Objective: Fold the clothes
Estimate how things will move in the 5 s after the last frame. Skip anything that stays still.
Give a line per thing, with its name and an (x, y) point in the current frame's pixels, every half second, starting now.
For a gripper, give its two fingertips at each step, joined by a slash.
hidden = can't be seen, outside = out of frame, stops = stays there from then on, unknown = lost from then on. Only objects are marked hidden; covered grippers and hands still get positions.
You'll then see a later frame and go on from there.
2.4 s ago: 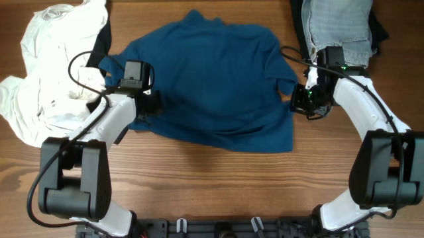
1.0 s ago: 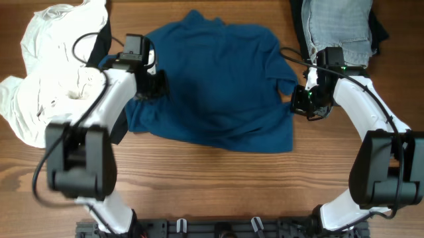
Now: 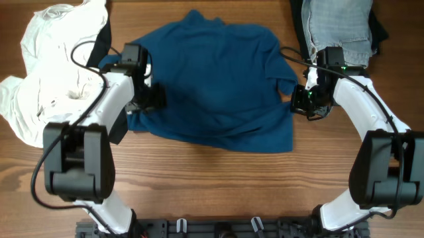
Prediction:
blue T-shirt: (211, 85) (211, 85) (211, 85) (211, 85) (211, 85) (211, 85) (211, 85) (211, 85) (209, 93) (210, 116) (211, 119)
robot's left gripper: (142, 108)/(164, 105) (149, 110)/(154, 110) (151, 113)/(151, 113) (144, 108)/(155, 107) (145, 112)/(156, 111) (150, 116)/(155, 116) (151, 118)/(151, 118) (146, 103)/(146, 103) (126, 104)/(126, 104) (119, 161)/(129, 160) (118, 147)/(134, 145)
robot's right gripper: (293, 110)/(293, 110) (293, 110)/(293, 110) (293, 109)/(293, 109) (293, 109)/(293, 110) (293, 110)/(293, 110) (293, 110)/(293, 110) (293, 109)/(293, 109) (296, 111)/(297, 111) (324, 126)/(324, 126) (319, 166)/(334, 171) (314, 141)/(335, 147)

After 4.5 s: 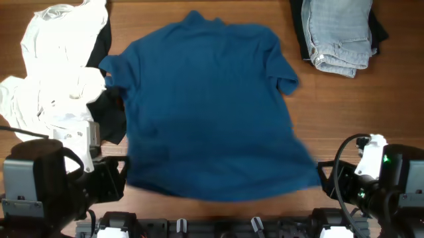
blue T-shirt: (210, 116) (211, 119) (212, 122) (212, 122) (212, 122) (212, 122) (212, 122) (216, 119) (227, 109) stops
robot's left gripper: (119, 161)/(129, 160) (118, 147)/(134, 145) (135, 78)/(151, 76) (152, 78)/(165, 77) (145, 51)/(168, 53) (145, 51)/(167, 53) (144, 49)/(167, 51) (148, 54)/(169, 56) (146, 53)/(168, 54) (126, 65)/(148, 63) (122, 68)/(147, 67)
robot's right gripper: (319, 166)/(334, 171) (314, 141)/(335, 147) (289, 83)/(309, 88) (279, 80)/(298, 84) (270, 82)/(289, 85) (277, 79)/(297, 80) (286, 64)/(286, 64) (284, 46)/(285, 46) outside (276, 62)/(307, 68) (296, 113)/(330, 120)

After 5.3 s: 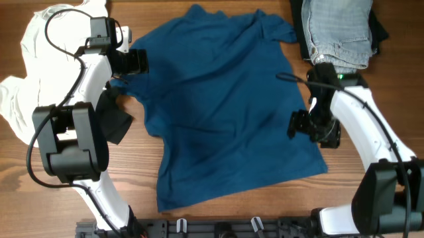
blue T-shirt: (227, 110) (227, 110) (227, 110) (225, 110) (248, 106) (261, 103) (261, 103) (260, 104) (252, 105) (221, 111) (218, 111)
robot's left gripper: (122, 66)/(148, 65) (122, 66)/(148, 64) (122, 66)/(148, 64) (122, 66)/(148, 64) (122, 67)/(148, 65) (129, 90)/(153, 88) (136, 103)/(154, 102) (146, 110)/(146, 110) (119, 94)/(120, 93) (87, 91)/(87, 91) (77, 81)/(77, 81)
robot's right gripper: (292, 138)/(320, 146) (295, 148)/(316, 158) (289, 146)/(309, 157) (296, 149)/(296, 149) (359, 131)/(359, 131) (370, 96)/(386, 120) (349, 85)/(367, 106) (329, 80)/(348, 98) (308, 84)/(328, 99) (255, 116)/(279, 120) (238, 161)/(264, 163)

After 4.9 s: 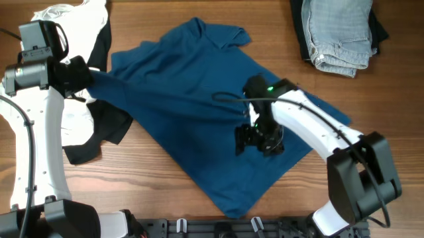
blue T-shirt: (218, 111) (216, 111) (215, 109) (218, 103) (222, 97) (226, 92) (231, 91) (231, 90) (227, 88) (215, 78) (214, 76)
robot's left gripper: (77, 81)/(77, 81) (87, 81)/(87, 80) (100, 82)/(100, 82) (121, 78)/(121, 78) (122, 77)/(123, 77) (123, 78)/(123, 78) (123, 78)/(123, 78) (123, 78)/(123, 78) (123, 79)/(123, 79) (103, 60)/(103, 60) (41, 17)/(42, 17)
robot's right gripper: (238, 155)/(264, 156) (245, 154)/(271, 158) (252, 145)/(275, 155) (277, 86)/(298, 96) (286, 80)/(315, 91) (287, 142)/(314, 156) (280, 159)/(296, 170) (278, 163)/(293, 173) (280, 165)/(281, 165) (326, 68)/(327, 68) outside

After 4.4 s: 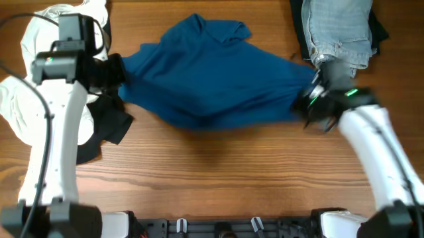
blue T-shirt: (215, 78) (214, 76) (214, 75) (210, 54) (204, 20) (205, 20) (210, 42) (216, 68) (216, 92) (217, 99) (218, 94)
robot's left gripper: (115, 75)/(116, 75) (55, 24)/(56, 24) (6, 5)/(7, 5) outside outside outside (102, 34)/(102, 34) (109, 67)/(109, 67) (119, 127)/(119, 127) (132, 150)/(132, 150) (136, 121)/(136, 121)
robot's right gripper: (301, 101)/(301, 101) (419, 18)/(420, 18) outside outside outside outside (335, 16)/(336, 16) (342, 63)/(342, 63) (338, 122)/(339, 122) (322, 153)/(323, 153) (319, 126)/(320, 126)

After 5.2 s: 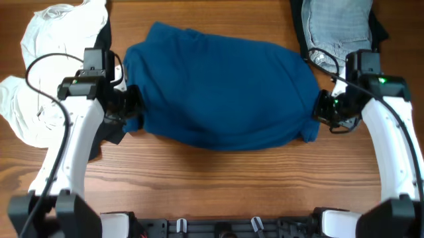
blue T-shirt: (219, 90) (220, 88) (221, 86) (223, 85) (223, 84) (219, 83) (215, 110) (216, 115) (224, 117) stops
robot's left gripper: (139, 109)/(139, 109) (156, 91)/(156, 91) (149, 88)/(149, 88) (138, 83)/(138, 83) (137, 83)/(137, 83) (125, 107)/(125, 106) (106, 149)/(107, 149) (81, 151)/(82, 151) (69, 117)/(69, 116) (87, 108)/(87, 108) (92, 101)/(92, 101)
robot's right gripper: (316, 117)/(316, 117) (312, 104)/(312, 104) (320, 109)/(320, 109) (323, 106)/(323, 106) (321, 102)/(321, 102) (332, 118)/(333, 118) (353, 149)/(353, 149) (368, 146)/(369, 147) (391, 124)/(391, 125) (386, 122)/(386, 122) (366, 111)/(367, 111)

